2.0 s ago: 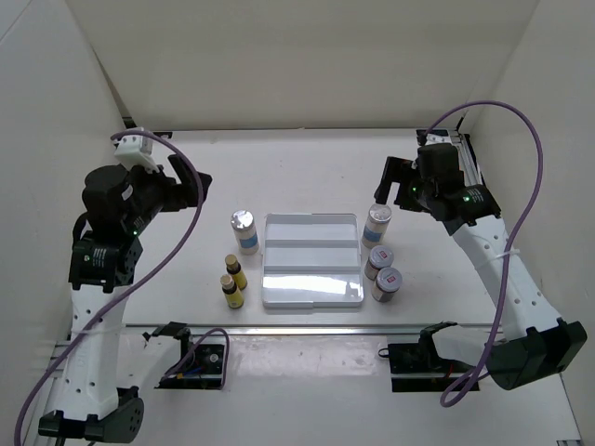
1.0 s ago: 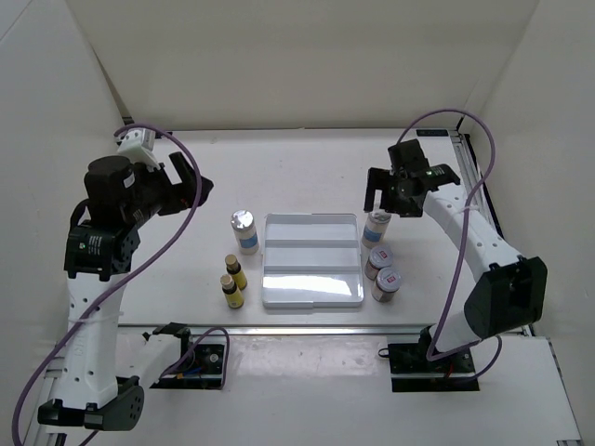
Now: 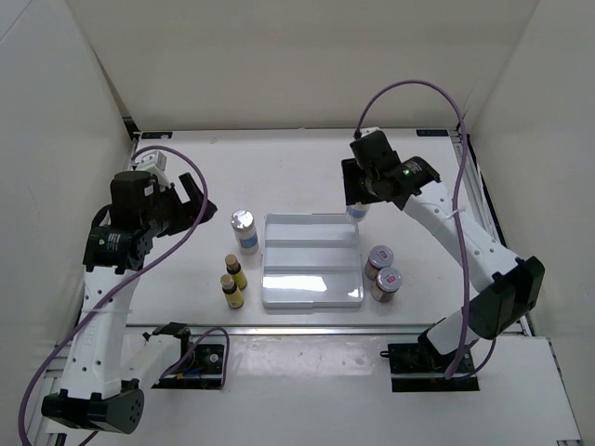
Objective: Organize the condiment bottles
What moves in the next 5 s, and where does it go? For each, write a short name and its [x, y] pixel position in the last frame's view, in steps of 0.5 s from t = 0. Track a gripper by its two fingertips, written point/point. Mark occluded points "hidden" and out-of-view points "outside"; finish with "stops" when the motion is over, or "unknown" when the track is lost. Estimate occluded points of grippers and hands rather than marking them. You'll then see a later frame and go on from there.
tall blue-label shaker: [358, 203] [346, 214] stops
tall blue-label shaker: [244, 231] [244, 231] [244, 231] [244, 231] [244, 231] [246, 228] [261, 195] [283, 217] stops
robot's left gripper: [184, 217]/[214, 207] [197, 221]/[224, 209] [209, 229]/[234, 216] [218, 222]/[246, 210] [226, 222]/[255, 212] [231, 219]/[252, 214] [251, 180]/[273, 177] [273, 202]/[295, 201] [271, 202]/[300, 200] [255, 183]/[288, 180] [213, 217]/[247, 213]
robot's right gripper: [351, 197]/[374, 193] [338, 206]/[359, 202] [334, 211]/[357, 207] [336, 193]/[370, 188] [361, 204]/[398, 199] [374, 223]/[411, 218] [388, 243]/[426, 240] [391, 246]/[429, 243] [383, 250]/[420, 249] [372, 253]/[402, 254] [368, 258]/[390, 259]

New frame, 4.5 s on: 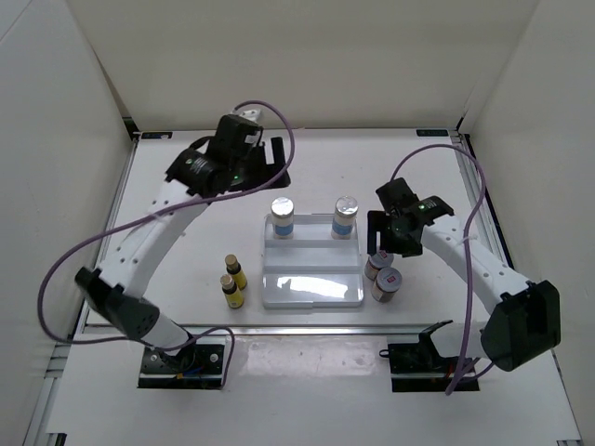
short silver-lid spice jar: [378, 262] [372, 253] [367, 245] [351, 252] [347, 250] stops
short silver-lid spice jar: [386, 284] [386, 284] [386, 284] [386, 284] [386, 284] [386, 284] [386, 284] [386, 284] [367, 258] [307, 252] [290, 249]
robot's left gripper: [255, 183]/[288, 180] [213, 217]/[247, 213] [215, 232]/[248, 228] [215, 238]/[248, 233] [214, 242]/[247, 238] [208, 251]/[240, 244] [212, 270]/[243, 260] [208, 262]/[239, 255] [202, 259]/[235, 253] stops
robot's right gripper: [372, 253]/[401, 254] [368, 258]/[390, 259] [361, 242]/[384, 241] [340, 247]/[362, 243] [337, 247]/[358, 243] [337, 233]/[371, 228] [373, 264]/[409, 268] [378, 280]/[402, 284] [367, 260]/[392, 260] [288, 250]/[310, 240] [274, 245]/[293, 235]

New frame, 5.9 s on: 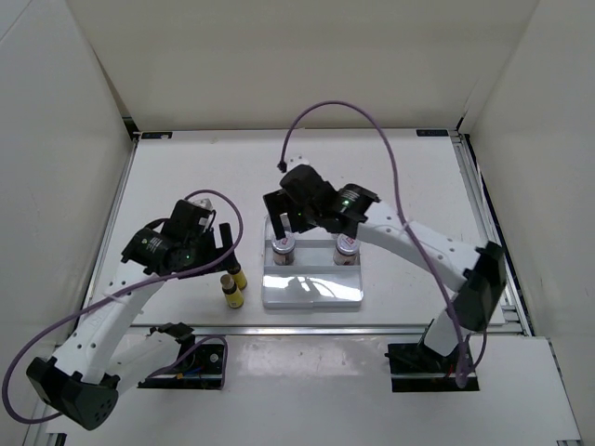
small yellow-label bottle: [232, 291] [232, 291] [228, 291] [234, 284] [244, 275] [262, 274] [277, 273] stops
robot's left gripper: [204, 272]/[236, 265] [207, 292]/[236, 284] [216, 285]/[232, 280] [220, 281]/[231, 278] [227, 266]/[239, 264] [268, 263]/[280, 264] [271, 263]/[283, 265] [271, 263]/[288, 265] [260, 261]/[293, 265] [226, 239]/[260, 236] [211, 255]/[243, 247]
robot's right gripper: [276, 227]/[308, 215] [296, 238]/[328, 227] [297, 239]/[330, 228] [299, 239]/[332, 228] [309, 236]/[343, 226] [335, 228]/[370, 222] [343, 228]/[379, 222] [347, 227]/[383, 222] stops

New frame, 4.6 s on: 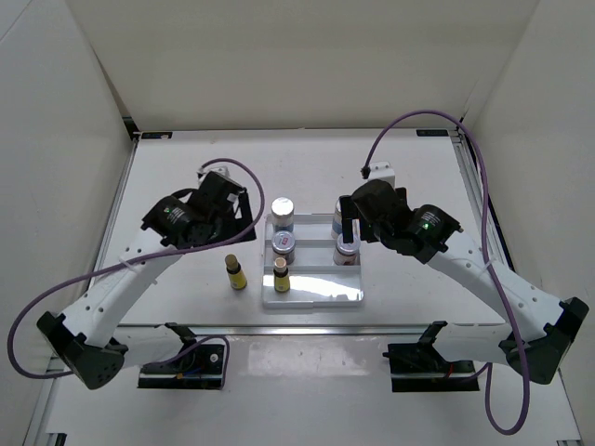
small yellow-label bottle: [235, 272] [235, 272] [235, 272] [237, 272] [247, 212] [314, 219] [344, 262] [354, 274] stops
robot's left gripper: [216, 240]/[251, 234] [213, 258]/[244, 250] [221, 263]/[246, 257] [228, 263]/[240, 261] [232, 200]/[245, 198] [306, 211]/[319, 215] [341, 255]/[352, 262] [353, 265]/[364, 271] [353, 266]/[364, 273] [342, 259]/[372, 275] [315, 210]/[351, 221]
robot's right gripper: [348, 227]/[385, 222] [349, 229]/[386, 224] [350, 230]/[386, 225] [356, 229]/[392, 224] [375, 217]/[414, 214] [397, 221]/[438, 229] [405, 238]/[447, 242] [418, 246]/[461, 250] [420, 242]/[463, 247] [438, 224]/[479, 236] [431, 229]/[472, 239]

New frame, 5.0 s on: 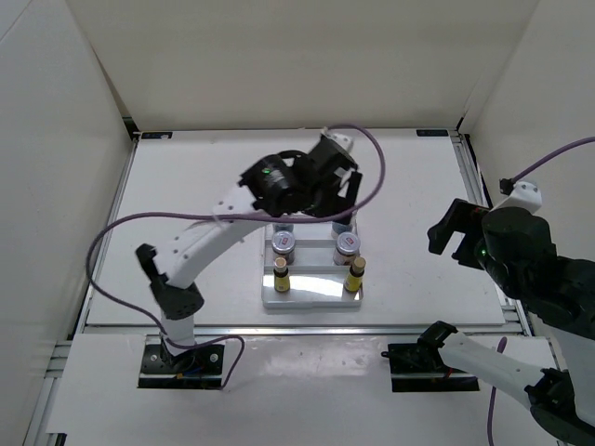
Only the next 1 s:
robot's left gripper: [310, 203]/[346, 214] [183, 194]/[224, 190] [144, 204]/[184, 193]
robot's right gripper: [430, 229]/[472, 240] [417, 232]/[459, 238] [414, 236]/[456, 240]

